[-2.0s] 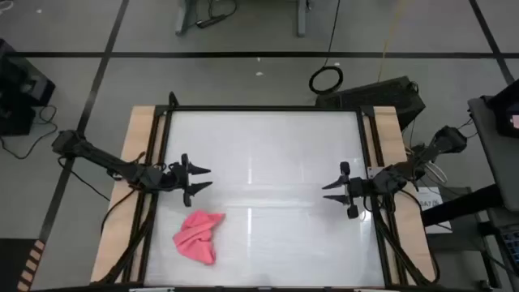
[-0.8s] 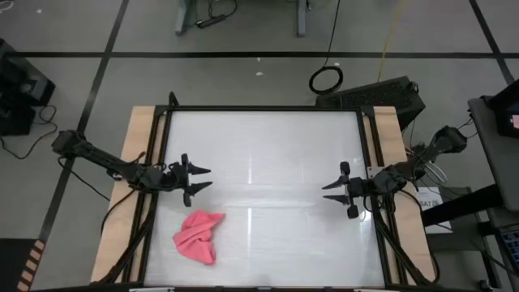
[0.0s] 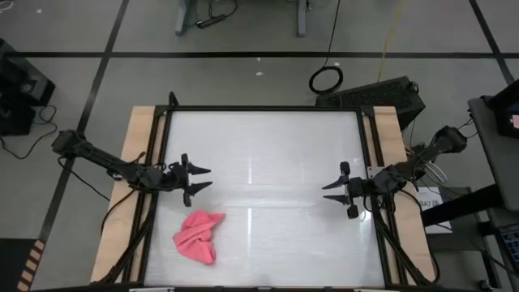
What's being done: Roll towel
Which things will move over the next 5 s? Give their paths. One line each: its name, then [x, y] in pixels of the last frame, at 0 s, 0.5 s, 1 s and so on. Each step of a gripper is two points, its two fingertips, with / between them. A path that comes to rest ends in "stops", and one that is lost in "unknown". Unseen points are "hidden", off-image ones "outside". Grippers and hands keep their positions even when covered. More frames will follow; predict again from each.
robot's left gripper: [211, 172]/[212, 183] [211, 172]/[212, 183] [211, 172]/[212, 183] [211, 172]/[212, 183] [211, 172]/[212, 183] [211, 172]/[212, 183] [211, 172]/[212, 183] [211, 172]/[212, 183] [211, 172]/[212, 183] [199, 155]/[196, 165] [183, 144]/[177, 153]
robot's right gripper: [323, 196]/[322, 189] [323, 196]/[322, 189] [323, 196]/[322, 189] [323, 196]/[322, 189] [323, 196]/[322, 189] [323, 196]/[322, 189] [323, 196]/[322, 189] [323, 195]/[322, 188] [328, 175]/[326, 174] stops

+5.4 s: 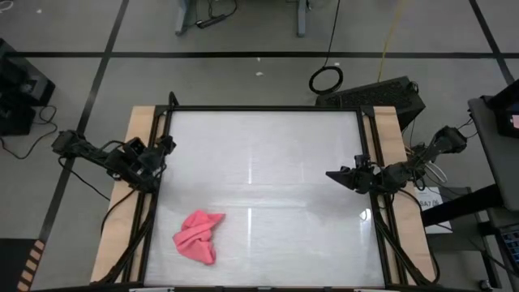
robot's left gripper: [172, 138]/[164, 147] [179, 142]/[172, 152] [191, 151]/[186, 161] [200, 158]/[197, 169] [206, 163]/[204, 174] [206, 163]/[204, 174] [205, 162]/[203, 173] [203, 160]/[200, 171] [203, 161]/[201, 172] [210, 170]/[209, 179] [211, 171]/[210, 180]
robot's right gripper: [328, 175]/[326, 174] [328, 175]/[326, 174] [327, 176]/[325, 175] [327, 176]/[325, 175] [329, 172]/[326, 172] [332, 163]/[329, 163] [370, 136]/[364, 132] [304, 158]/[303, 148] [268, 199]/[267, 191] [245, 215]/[243, 207] [220, 229]/[218, 216]

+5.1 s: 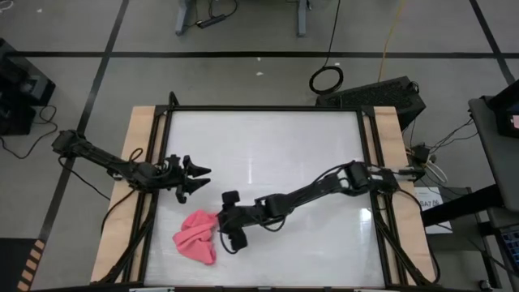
pink towel: [197, 236] [198, 236] [207, 231] [239, 217] [252, 213] [265, 208] [268, 215] [260, 211] [252, 194] [249, 194] [248, 194]
robot's left gripper: [211, 171]/[210, 181] [211, 170]/[210, 180] [211, 169]/[210, 179] [207, 162]/[205, 172] [214, 171]/[211, 181] [241, 193]/[237, 205] [257, 214]/[250, 224] [247, 217]/[247, 217] [233, 165]/[233, 166] [228, 200]/[225, 208] [231, 198]/[228, 210]
robot's right gripper: [217, 228]/[215, 216] [210, 229]/[209, 218] [220, 218]/[220, 218] [241, 201]/[241, 201] [268, 210]/[268, 210] [264, 202]/[264, 202] [264, 201]/[264, 201] [276, 204]/[276, 204] [293, 179]/[293, 179] [290, 210]/[291, 206] [288, 212]/[291, 201]

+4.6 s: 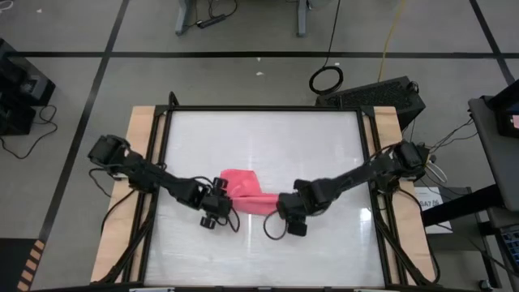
pink towel: [248, 194] [248, 194] [248, 195] [247, 195] [247, 196] [247, 196] [249, 194] [254, 192] [258, 200] [264, 200] [275, 195]
robot's left gripper: [228, 201]/[225, 211] [232, 196]/[230, 207] [239, 186]/[239, 193] [244, 192]/[244, 197] [244, 194]/[244, 195] [244, 194]/[243, 199] [248, 182]/[248, 182] [235, 170]/[235, 171] [226, 186]/[226, 186] [245, 169]/[244, 173] [247, 186]/[244, 197]
robot's right gripper: [291, 216]/[293, 209] [288, 207]/[291, 197] [285, 206]/[287, 200] [284, 205]/[285, 201] [284, 204]/[285, 202] [285, 204]/[285, 203] [288, 204]/[288, 204] [288, 200]/[288, 200] [287, 213]/[287, 213] [309, 187]/[310, 185] [289, 211]/[292, 199]

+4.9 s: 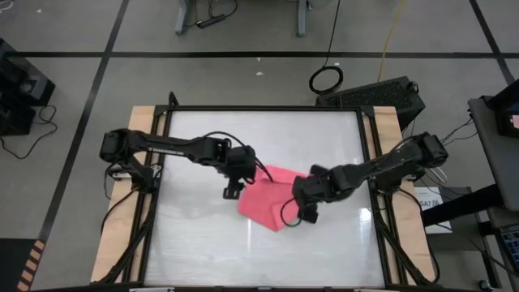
pink towel: [274, 195] [278, 195] [278, 195] [278, 196] [276, 197] [273, 201] [262, 211] [259, 184] [268, 142] [270, 191] [273, 200]
robot's left gripper: [248, 177]/[246, 188] [243, 203]/[239, 211] [242, 206]/[237, 214] [243, 206]/[240, 213] [240, 211]/[239, 212] [236, 212]/[236, 212] [231, 199]/[231, 199] [224, 142]/[224, 143] [224, 140]/[224, 141] [224, 198]/[224, 198] [230, 213]/[230, 213]
robot's right gripper: [300, 202]/[303, 192] [275, 216]/[276, 208] [271, 208]/[273, 201] [275, 209]/[276, 205] [278, 208]/[278, 208] [288, 213]/[288, 213] [293, 211]/[293, 211] [300, 157]/[300, 157] [299, 163]/[299, 163] [294, 213]/[294, 213] [299, 222]/[299, 222]

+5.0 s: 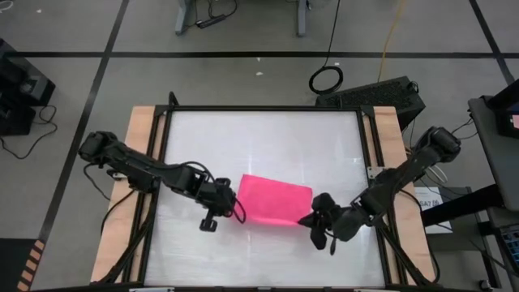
pink towel: [273, 200] [274, 200] [276, 200] [275, 198] [281, 196] [284, 196] [283, 196] [283, 196] [280, 194] [276, 190] [272, 187]
robot's left gripper: [230, 213]/[230, 213] [239, 193]/[239, 193] [245, 179]/[245, 179] [241, 178]/[241, 179] [243, 173]/[244, 178] [247, 175]/[247, 185] [255, 176]/[254, 185] [262, 187]/[260, 196] [250, 192]/[250, 201] [268, 213]/[268, 221] [259, 189]/[258, 198]
robot's right gripper: [299, 222]/[299, 222] [306, 211]/[306, 211] [313, 197]/[313, 197] [311, 187]/[311, 187] [315, 185]/[315, 185] [316, 186]/[325, 182] [296, 208]/[302, 202] [298, 218]/[302, 214] [301, 204]/[304, 201] [295, 178]/[298, 175] [283, 189]/[285, 186]

